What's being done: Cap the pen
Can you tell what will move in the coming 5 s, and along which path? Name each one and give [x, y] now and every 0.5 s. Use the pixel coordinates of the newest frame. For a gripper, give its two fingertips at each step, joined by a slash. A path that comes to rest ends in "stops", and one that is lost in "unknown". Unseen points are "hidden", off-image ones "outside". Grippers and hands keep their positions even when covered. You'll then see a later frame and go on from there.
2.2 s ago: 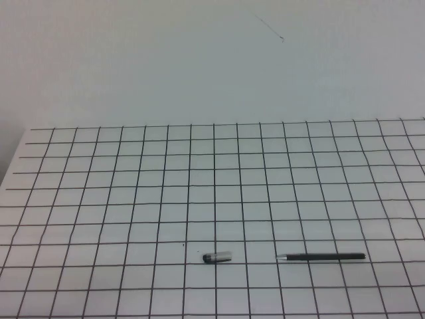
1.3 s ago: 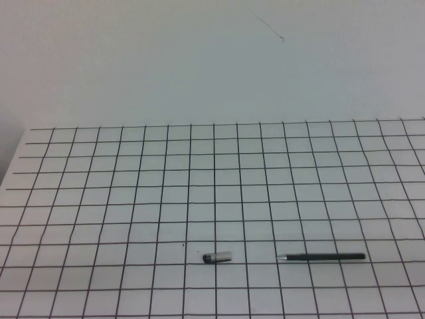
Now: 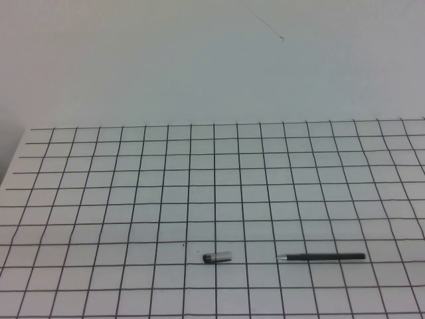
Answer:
black pen: [321, 257] [321, 257] [321, 257] [321, 257] [321, 257] [321, 257] [321, 257] [323, 253] [309, 204] [333, 137] [383, 76]
left gripper: outside outside [23, 260]/[25, 265] [42, 259]/[43, 265] [43, 255]/[44, 262] [44, 252]/[45, 260] [43, 250]/[44, 257] [43, 249]/[44, 256] [62, 239]/[62, 245] [113, 227]/[115, 234] [184, 231]/[186, 242]
right gripper: outside outside outside outside outside [354, 235]/[357, 260] [351, 246]/[353, 266] [350, 250]/[352, 259] [336, 209]/[337, 217] [359, 150]/[359, 158] [407, 96]/[405, 104]

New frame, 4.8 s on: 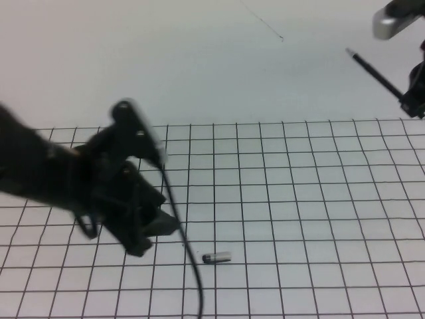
black pen: [382, 80] [384, 70] [378, 106] [374, 135] [369, 146] [367, 146] [358, 145] [344, 143] [348, 224] [346, 302] [279, 316]
translucent pen cap: [217, 257] [217, 257] [217, 257] [217, 257] [217, 257] [217, 257] [216, 237] [215, 204] [185, 198] [174, 227] [172, 247]
left gripper: [174, 219]/[177, 227] [200, 249]/[199, 265] [216, 251]/[216, 274] [215, 248]/[213, 268] [214, 251]/[213, 265] [216, 253]/[215, 263] [215, 234]/[215, 241] [212, 202]/[212, 208] [182, 196]/[181, 203] [168, 224]/[167, 232] [168, 240]/[167, 252]
right gripper: [406, 98]/[405, 106] [407, 92]/[406, 102] [402, 125]/[400, 134] [397, 152]/[395, 160] [392, 163]/[390, 171] [390, 162]/[388, 170] [381, 162]/[378, 170] [366, 162]/[363, 170] [376, 250]/[373, 257] outside outside

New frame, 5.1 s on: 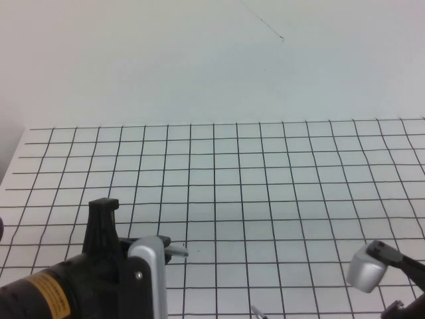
black pen: [263, 316] [245, 316] [227, 316] [206, 318] hidden hidden hidden hidden hidden hidden hidden
translucent pen cap: [172, 250] [186, 267] [192, 288] [190, 291] [194, 301] [195, 307] [194, 308] [194, 310] [194, 312] [195, 317] [203, 318]
left gripper: [169, 242]/[168, 256] [183, 256]/[180, 268] [190, 274]/[186, 289] [189, 277]/[184, 291] [193, 287]/[188, 302] [195, 292]/[189, 308] [192, 293]/[187, 308] [191, 294]/[186, 310] [192, 297]/[188, 312] [195, 306]/[191, 318] [201, 307]/[198, 318]

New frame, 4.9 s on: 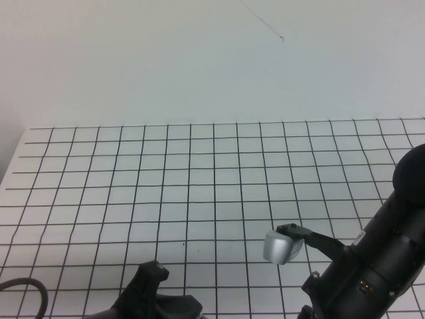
black pen: hidden hidden hidden [233, 293] [262, 256] [277, 248] [282, 246] stops
translucent pen cap: [203, 318] hidden hidden [209, 271] [239, 223] [267, 218] [276, 217] stops
left gripper: [201, 306]/[197, 318] [205, 310]/[201, 318] [210, 313]/[206, 318] [216, 311]/[213, 316] [214, 290]/[214, 296] [210, 251]/[214, 258] [209, 236]/[214, 242] [209, 235]/[215, 242] [189, 225]/[195, 232] [138, 199]/[146, 206] [98, 182]/[106, 189]
right gripper: outside outside outside outside [277, 275]/[277, 287] [273, 256]/[282, 276] [272, 243]/[282, 268] [285, 215]/[290, 234] [301, 179]/[304, 191] outside outside

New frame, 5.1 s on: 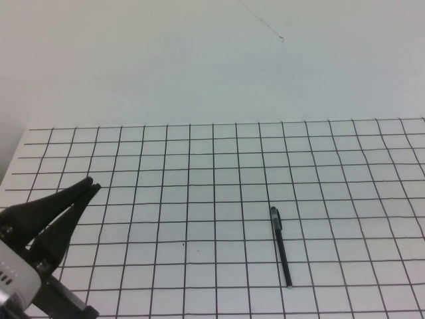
left gripper: [91, 179]/[100, 187] [20, 171]/[28, 177] outside outside outside outside outside outside outside outside outside

